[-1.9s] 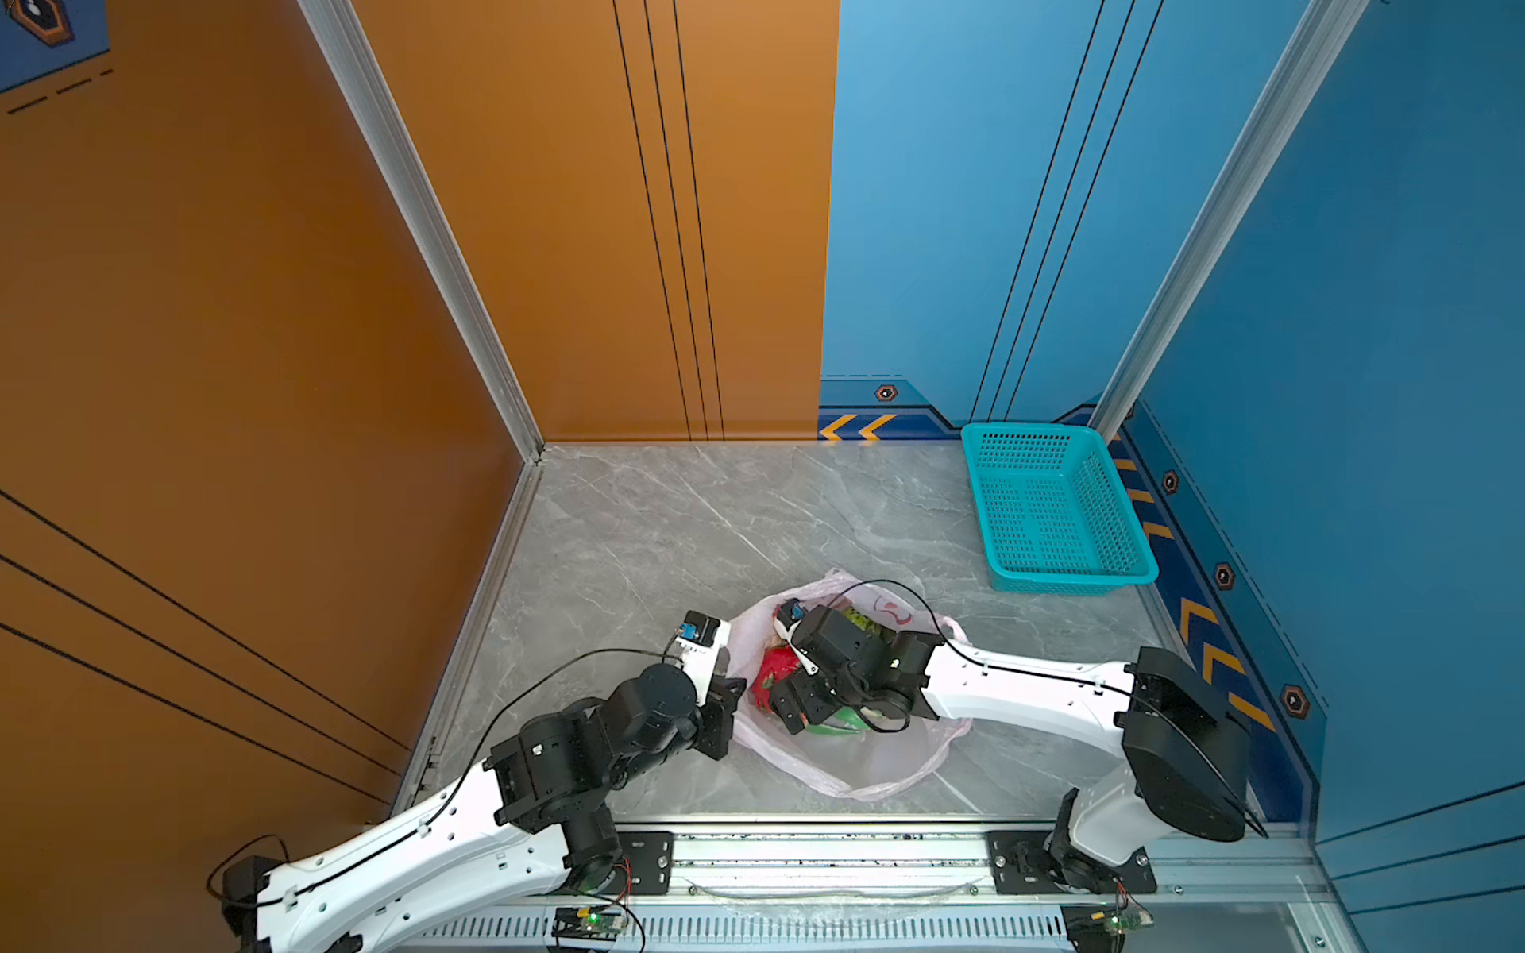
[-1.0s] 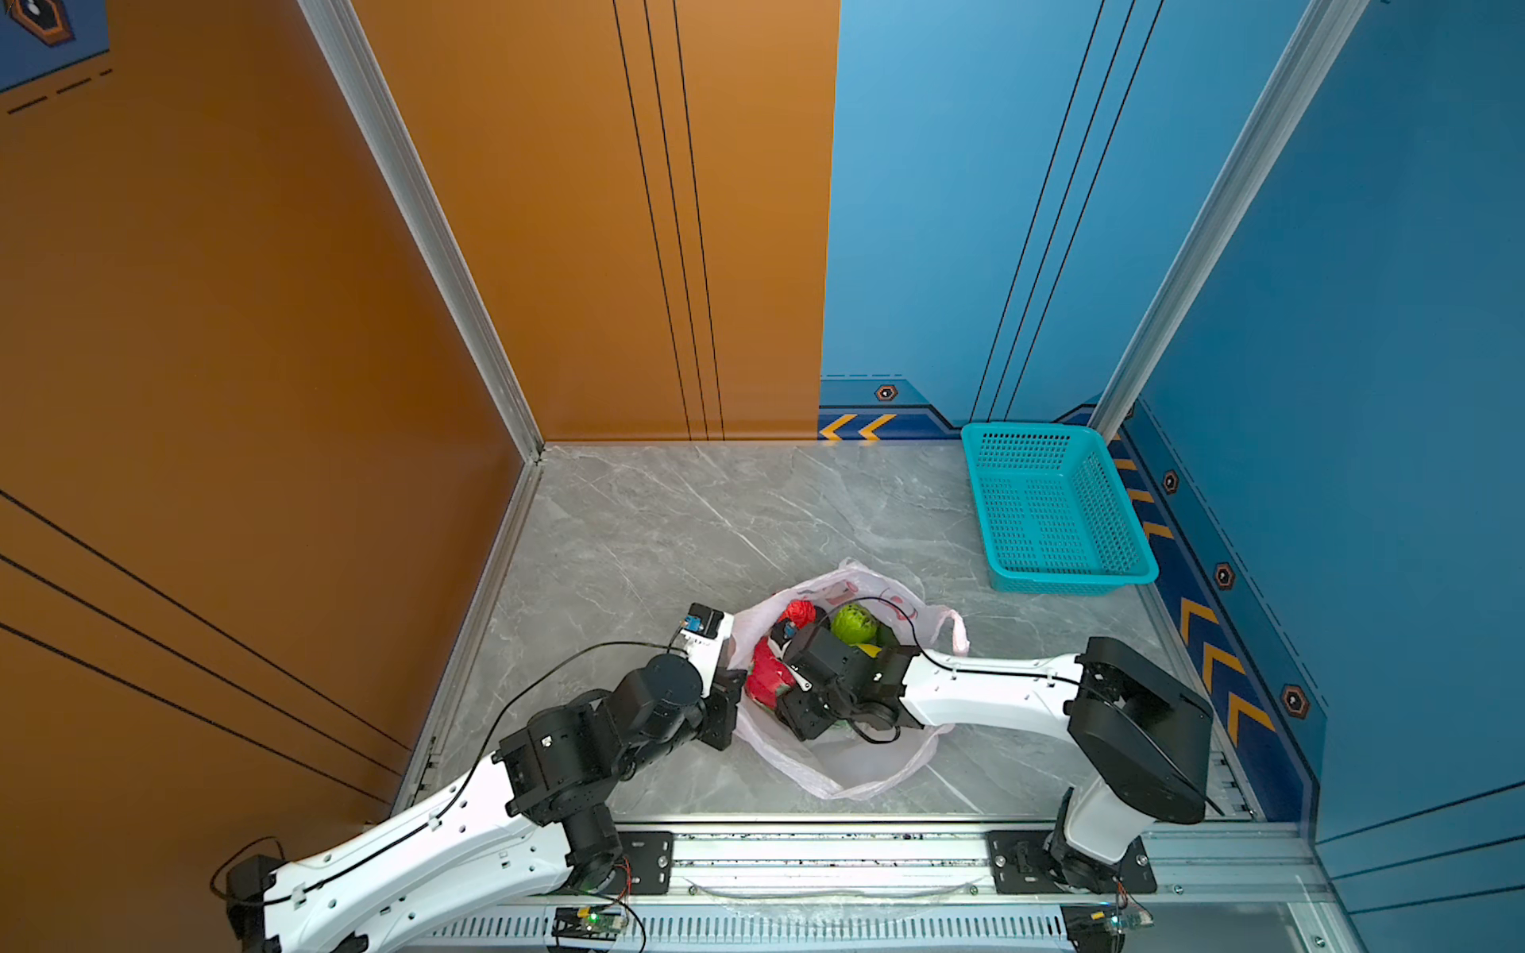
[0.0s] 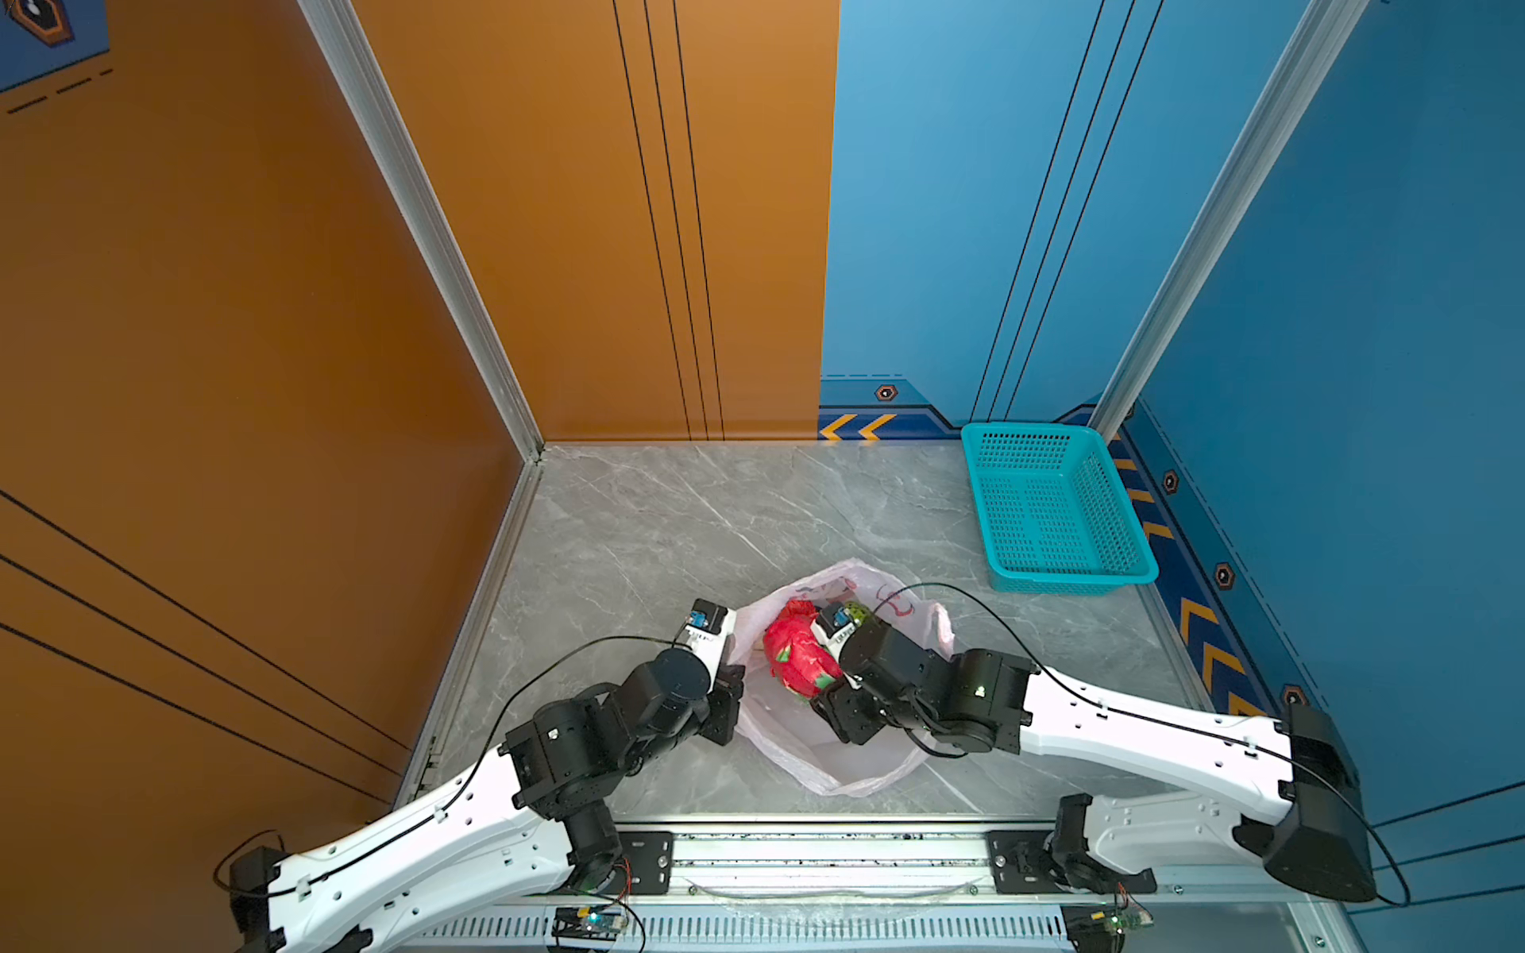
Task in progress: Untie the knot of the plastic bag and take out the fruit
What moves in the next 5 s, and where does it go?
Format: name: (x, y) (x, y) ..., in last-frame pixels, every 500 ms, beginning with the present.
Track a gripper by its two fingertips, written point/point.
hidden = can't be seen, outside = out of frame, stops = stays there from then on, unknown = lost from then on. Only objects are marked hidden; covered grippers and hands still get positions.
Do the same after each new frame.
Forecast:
red dragon fruit: (805, 648) (817, 588) (881, 493) (994, 460) (1027, 476) (1015, 503) (1013, 510) stops
robot's right gripper: (815, 704)/(847, 679) (814, 662)/(849, 638) (856, 540)/(894, 533) (978, 479)/(1013, 491) (1011, 501)/(1045, 514) (999, 519)/(1030, 531) (996, 521)/(1036, 534) (1010, 484)/(1067, 502) (899, 506)/(962, 505) (793, 608)/(860, 588) (809, 684)/(874, 663)

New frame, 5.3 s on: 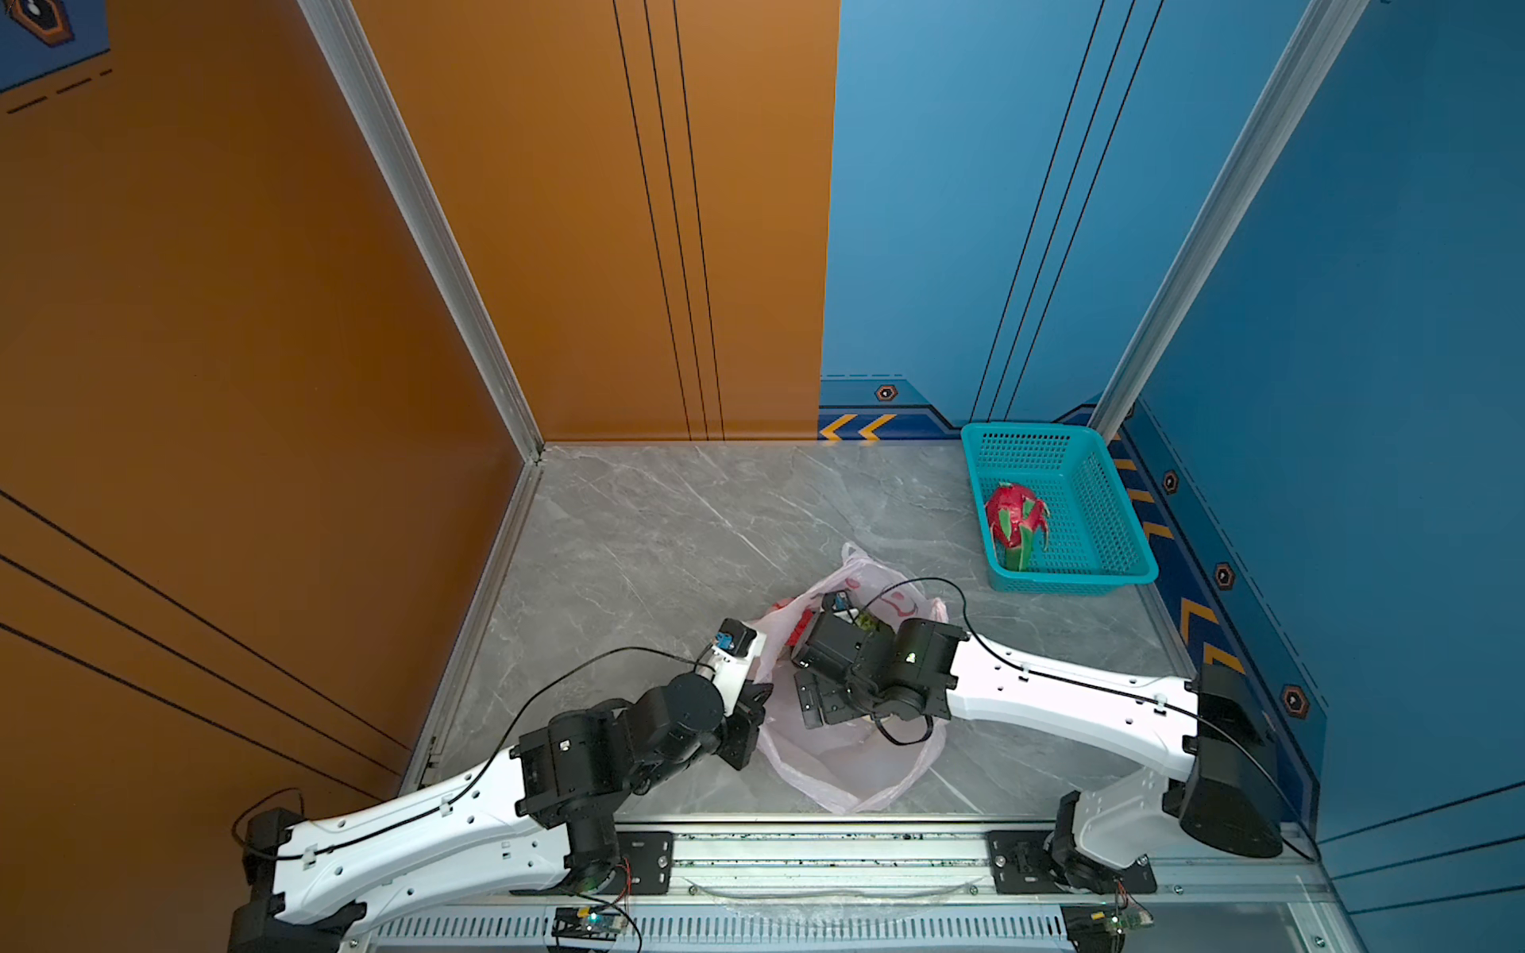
cream round fruit: hidden hidden hidden hidden hidden hidden (851, 597) (948, 500) (1043, 510) (1079, 536) (1079, 546)
robot's right gripper: (806, 698)/(870, 682) (820, 699)/(885, 692) (844, 704)/(908, 699) (850, 698)/(889, 695) (836, 703)/(872, 700) (809, 678)/(847, 676) (825, 613)/(863, 615) (930, 474)/(965, 488) (1037, 500)/(1069, 518) (1070, 532)/(1100, 550) (1061, 531)/(1105, 555)

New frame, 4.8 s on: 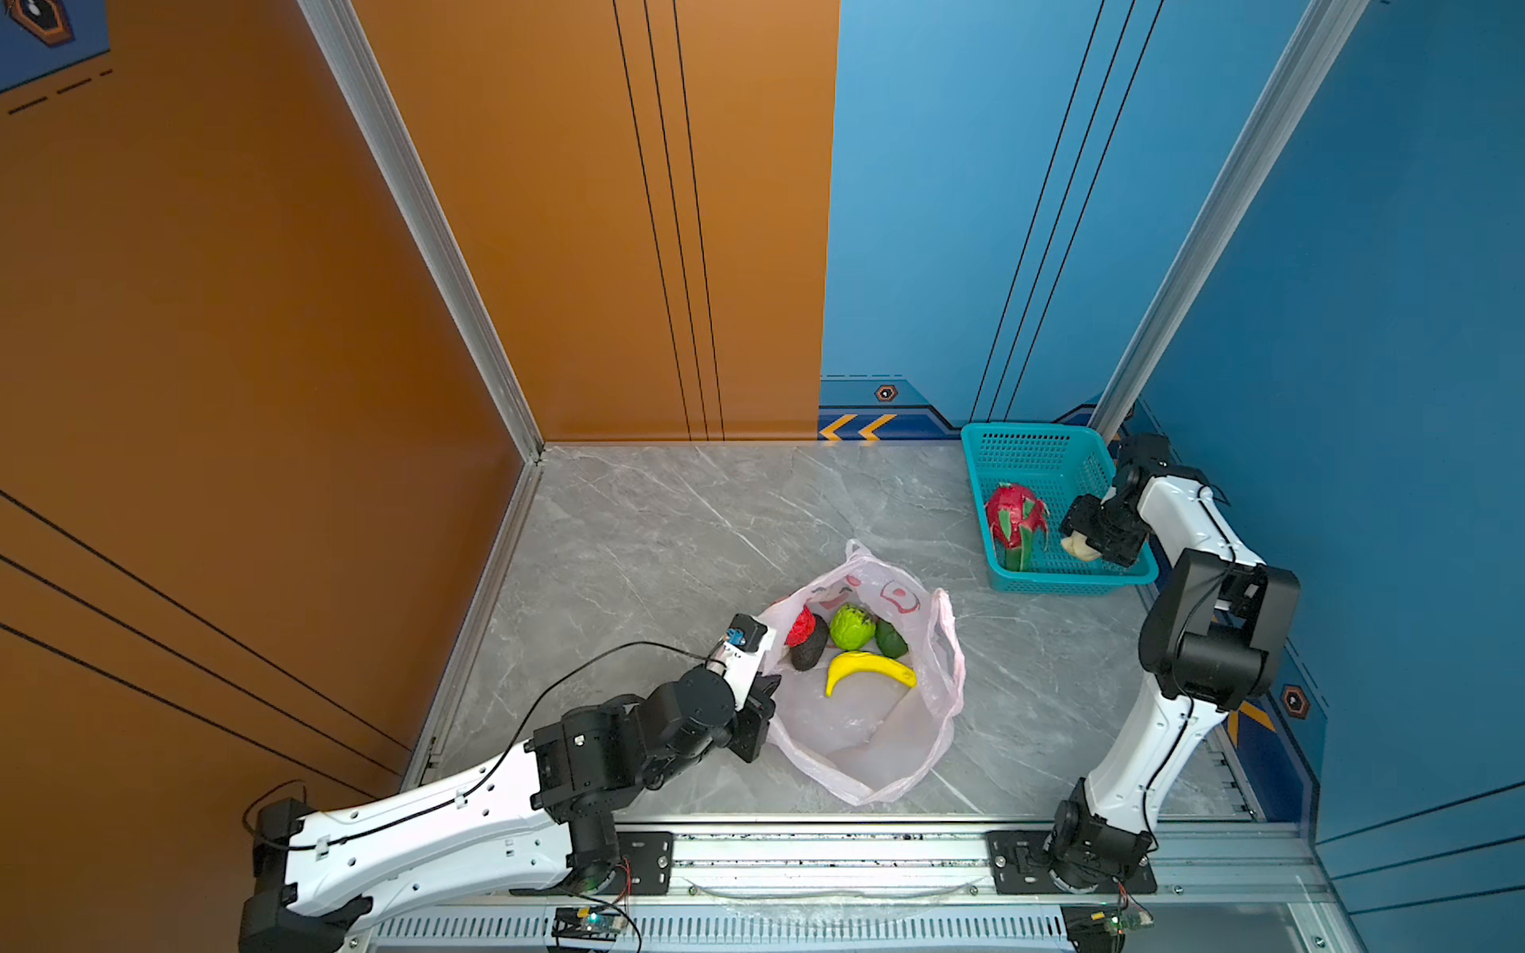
robot's right gripper: (1064, 533)/(1103, 555) (1060, 512)/(1112, 539) (992, 500)/(1056, 519) (861, 535)/(929, 524) (780, 604)/(848, 579) (798, 681)/(862, 657) (790, 692)/(847, 683) (771, 640)/(821, 645) (765, 626)/(813, 640) stops

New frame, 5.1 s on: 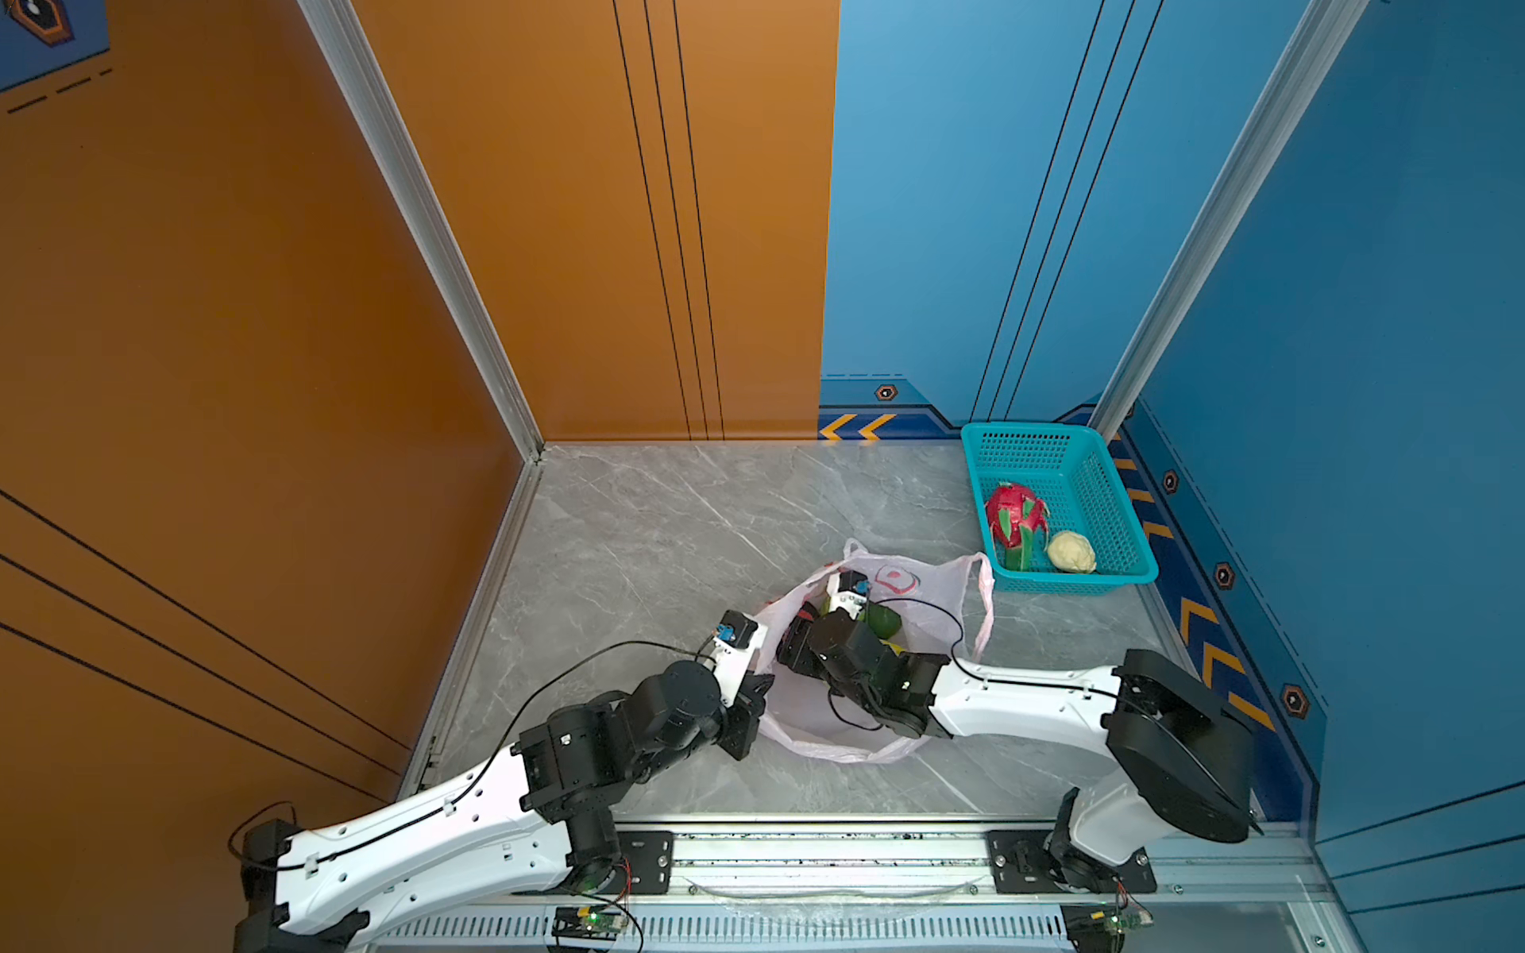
red apple: (803, 627) (819, 624) (860, 565) (995, 501) (1061, 512) (1074, 519) (1052, 495) (1036, 478) stops
robot's right gripper: (775, 627)/(808, 638) (803, 649)/(840, 656) (844, 561)/(882, 570) (995, 482)/(1027, 505) (1059, 506)/(1090, 532) (1067, 504)/(1099, 530) (1057, 498)/(1102, 529) (1043, 493)/(1092, 523) (961, 511)/(1016, 533) (861, 562)/(922, 566) (828, 567)/(893, 563)

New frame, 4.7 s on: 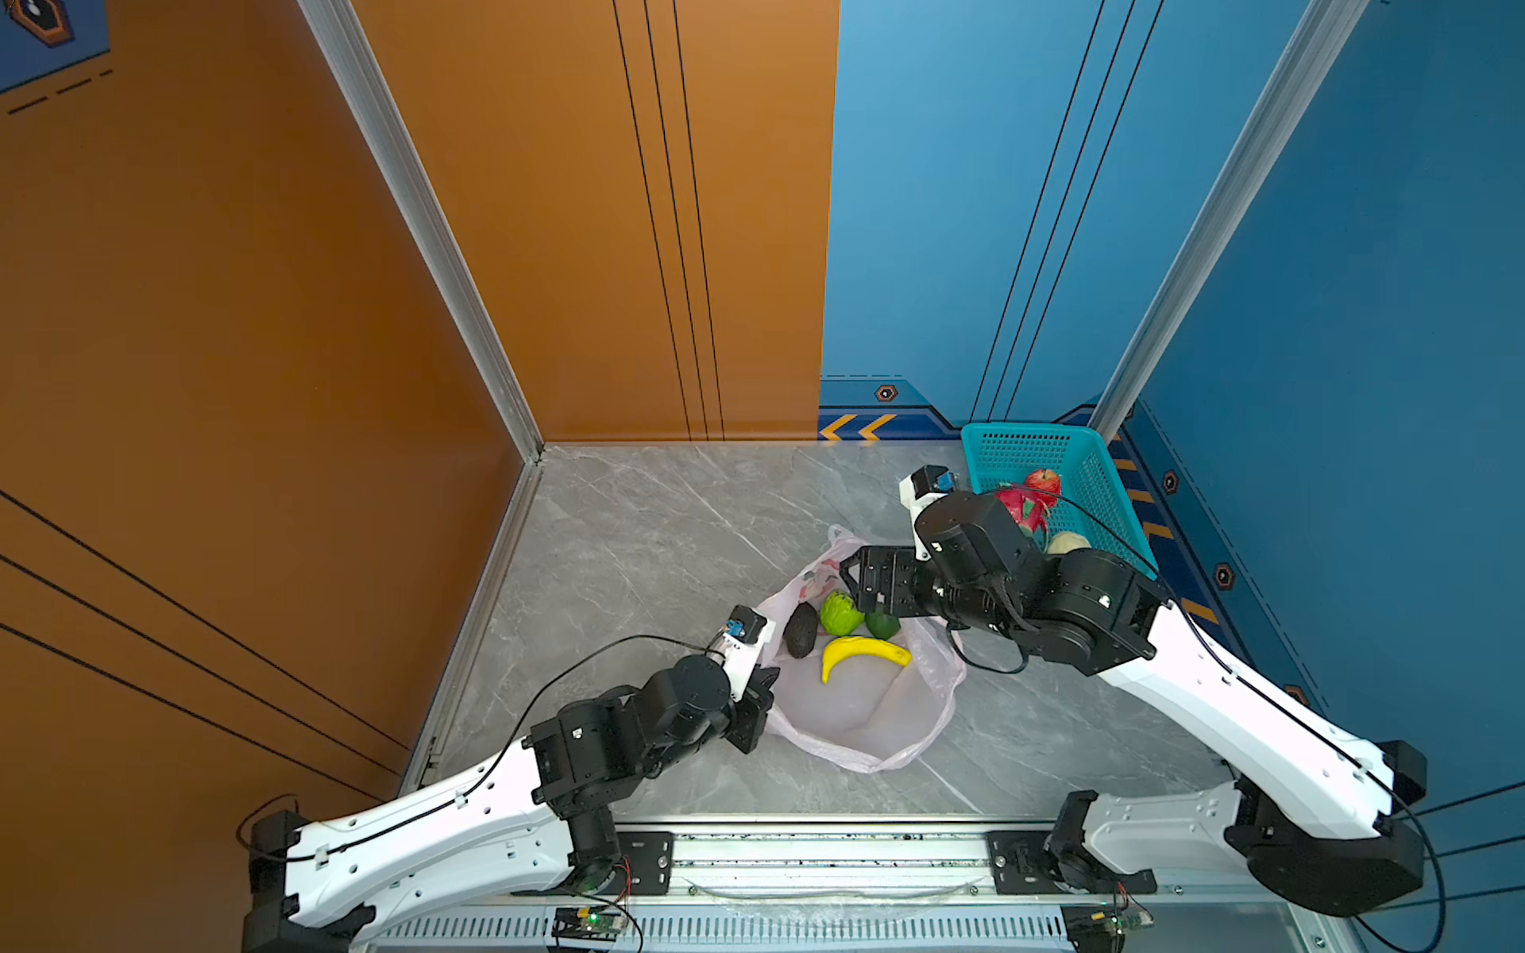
robot's left gripper: (777, 671)/(778, 672) (777, 671)/(778, 672) (782, 683)/(783, 684) (786, 706)/(787, 706) (788, 698)/(789, 699) (792, 690)/(793, 691) (789, 670)/(790, 671) (795, 667)/(796, 668) (799, 674)/(800, 674) (802, 681)/(803, 681) (804, 685)/(804, 686)
robot's right gripper: (843, 569)/(906, 569) (822, 585)/(887, 580) (821, 657)/(880, 648) (820, 687)/(873, 690) (818, 652)/(858, 672) (827, 644)/(860, 664) (801, 653)/(839, 669) (808, 669)/(847, 682) (826, 633)/(861, 651) (835, 640)/(865, 656) (842, 649)/(856, 657)

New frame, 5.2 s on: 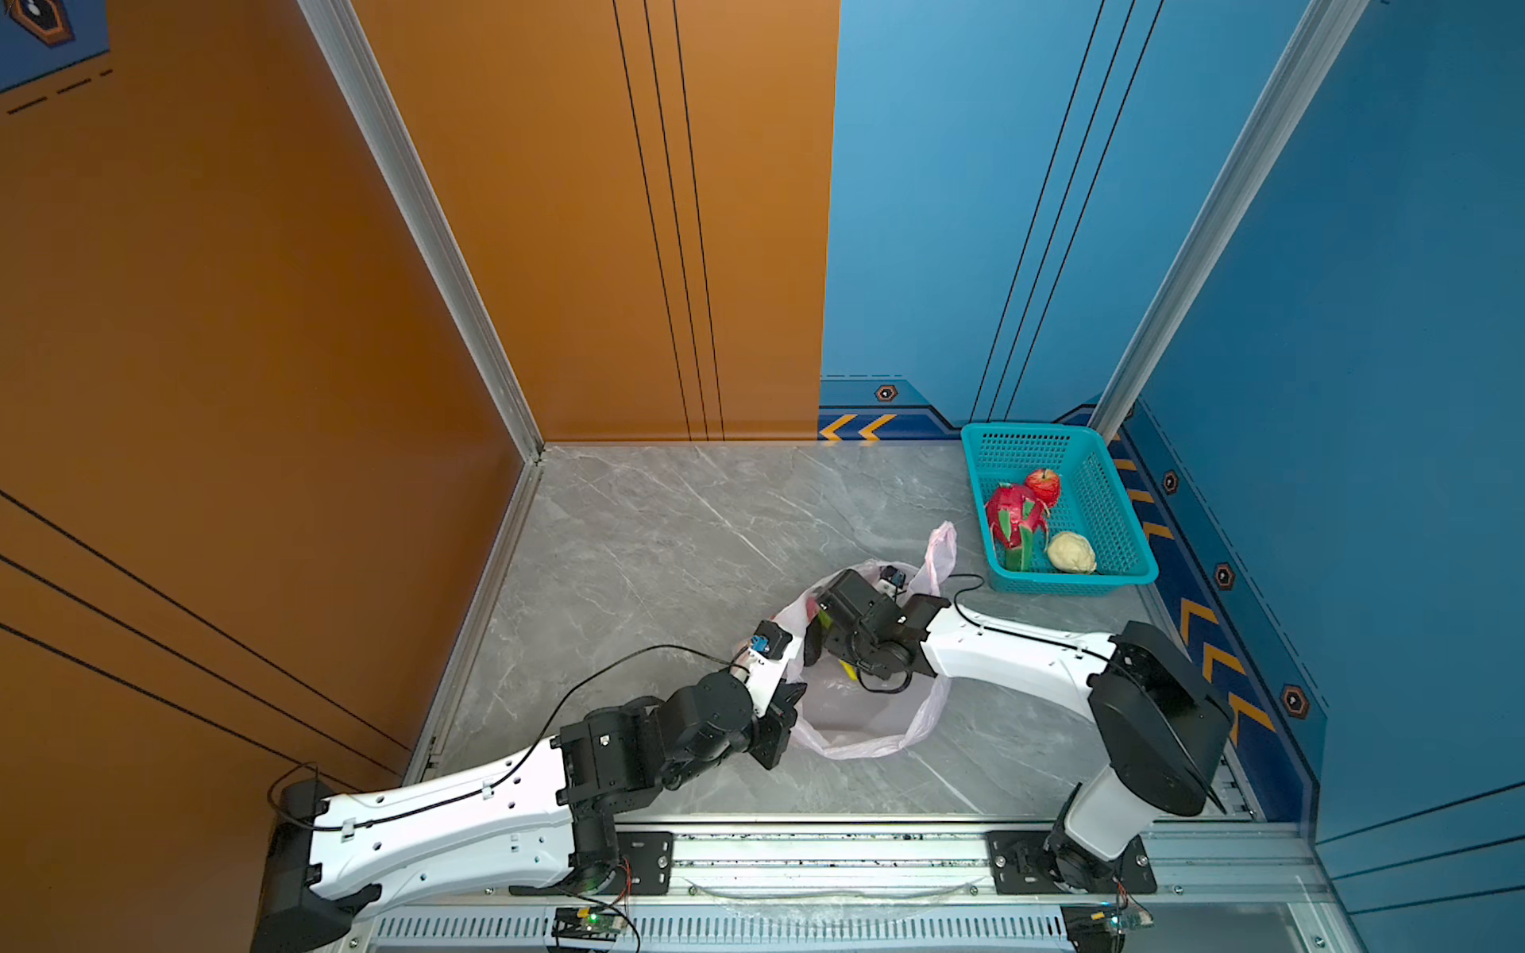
yellow banana: (848, 643) (839, 646) (828, 643) (829, 585) (938, 513) (1027, 487) (1048, 514) (1056, 534) (1058, 542) (1058, 543) hidden
robot's right gripper: (838, 640)/(852, 648) (826, 649)/(841, 656) (806, 654)/(821, 658) (805, 601)/(820, 604) (910, 485)/(923, 493) (1024, 474)/(1035, 486) (1043, 505)/(1054, 516) (1038, 510)/(1064, 531) (1022, 489)/(1051, 510) (945, 498)/(984, 516) (864, 527)/(911, 534)

